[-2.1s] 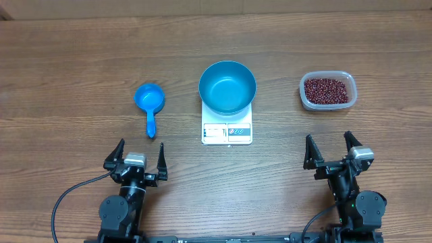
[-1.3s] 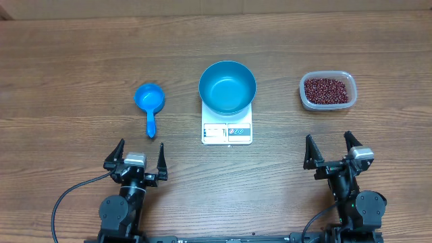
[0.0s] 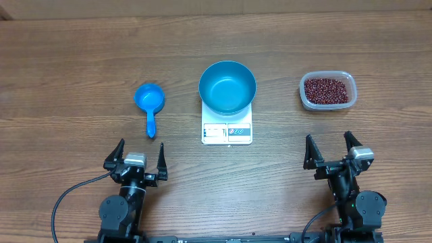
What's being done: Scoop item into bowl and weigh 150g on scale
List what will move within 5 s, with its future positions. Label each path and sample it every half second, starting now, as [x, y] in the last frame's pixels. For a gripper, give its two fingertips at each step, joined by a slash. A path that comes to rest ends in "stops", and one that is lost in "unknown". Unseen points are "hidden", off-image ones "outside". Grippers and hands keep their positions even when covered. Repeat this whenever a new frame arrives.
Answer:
robot's left gripper: [125, 140]/[161, 145] [125, 140]/[161, 145] [125, 140]/[161, 145] [125, 141]/[161, 145] [116, 149]/[155, 153] [109, 128]/[153, 127] [140, 103]/[141, 103] [124, 116]/[153, 111] [137, 118]/[161, 115] [143, 126]/[163, 124] [143, 120]/[161, 118]

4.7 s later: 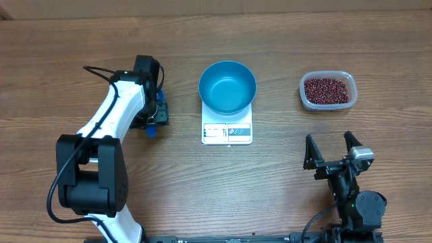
blue measuring scoop: [150, 105] [150, 105] [150, 105] [150, 105] [150, 105] [150, 106] [151, 106] [151, 105] [151, 104] [151, 96] [150, 76]
robot's left gripper: [142, 125]/[162, 123] [144, 121]/[161, 119] [148, 120]/[163, 117] [149, 120]/[163, 117] [142, 121]/[171, 113] [151, 119]/[165, 115] [152, 119]/[164, 115] [149, 117]/[161, 113] [151, 115]/[159, 112] [153, 114]/[157, 113] [151, 94]/[155, 92]

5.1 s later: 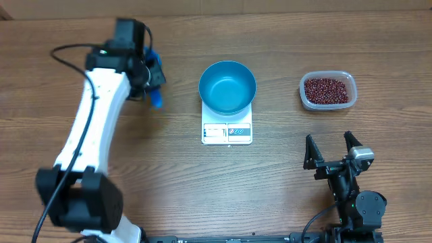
blue measuring scoop: [150, 72] [163, 73] [169, 91] [174, 94] [181, 97] [186, 97] [202, 90] [214, 89] [220, 93] stops
robot's left gripper: [151, 83]/[155, 81] [168, 87]/[171, 85] [171, 104]/[174, 101] [175, 108]/[178, 105] [183, 110]/[186, 107] [187, 107]/[190, 105] [203, 103]/[205, 100] [219, 103]/[222, 100] [225, 106]/[228, 102] [224, 103]/[227, 99] [224, 102]/[226, 99]
robot's right gripper: [310, 137]/[345, 133] [310, 137]/[345, 133] [310, 137]/[345, 133] [322, 134]/[360, 135] [293, 147]/[323, 133] [309, 128]/[339, 123] [281, 107]/[290, 103] [236, 118]/[251, 121] [222, 113]/[235, 117] [225, 109]/[228, 110] [228, 106]/[232, 108]

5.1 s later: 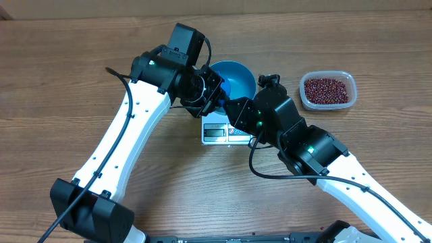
blue measuring scoop: [220, 92] [228, 90] [237, 87] [273, 84] [316, 80] [334, 81] [334, 84] [334, 86] stops
robot's left gripper: [224, 102]/[226, 99] [224, 102]/[226, 98] [206, 102]/[225, 86] [192, 93]/[222, 85] [194, 100]/[220, 99] [191, 99]/[219, 100] [190, 99]/[220, 100] stops
robot's right gripper: [228, 105]/[232, 107] [229, 105]/[229, 105] [242, 104]/[242, 104] [301, 83]/[301, 83] [331, 78]/[331, 78] [337, 80]/[337, 80] [336, 82]/[336, 82] [332, 84]/[338, 83] [329, 86]/[340, 85] [327, 88]/[337, 88] [329, 85]/[333, 85]

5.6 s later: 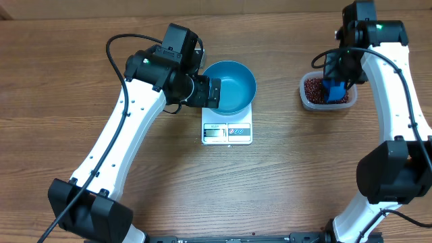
robot's left gripper: [185, 97]/[219, 99] [184, 97]/[218, 98] [185, 95]/[219, 96] [185, 95]/[219, 96] [186, 93]/[220, 95] [186, 93]/[220, 95] [186, 93]/[220, 95] [186, 93]/[220, 94] [186, 92]/[220, 94] [186, 92]/[220, 94] [210, 89]/[210, 89]
robot's right gripper: [327, 76]/[344, 78] [328, 81]/[339, 82] [330, 82]/[337, 83] [330, 83]/[336, 84] [331, 82]/[335, 83] [331, 82]/[334, 82] [328, 82]/[335, 83] [326, 82]/[338, 83] [331, 84]/[331, 84] stops

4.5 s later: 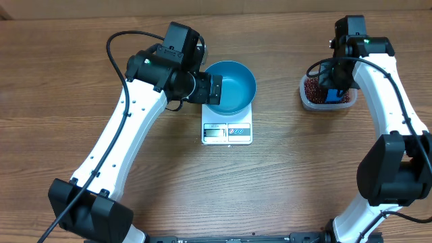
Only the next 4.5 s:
robot's left gripper: [186, 92]/[220, 94] [210, 89]/[210, 89] [258, 127]/[258, 127] [248, 135]/[248, 135] [238, 130]/[238, 130] [236, 132]/[236, 132] stops

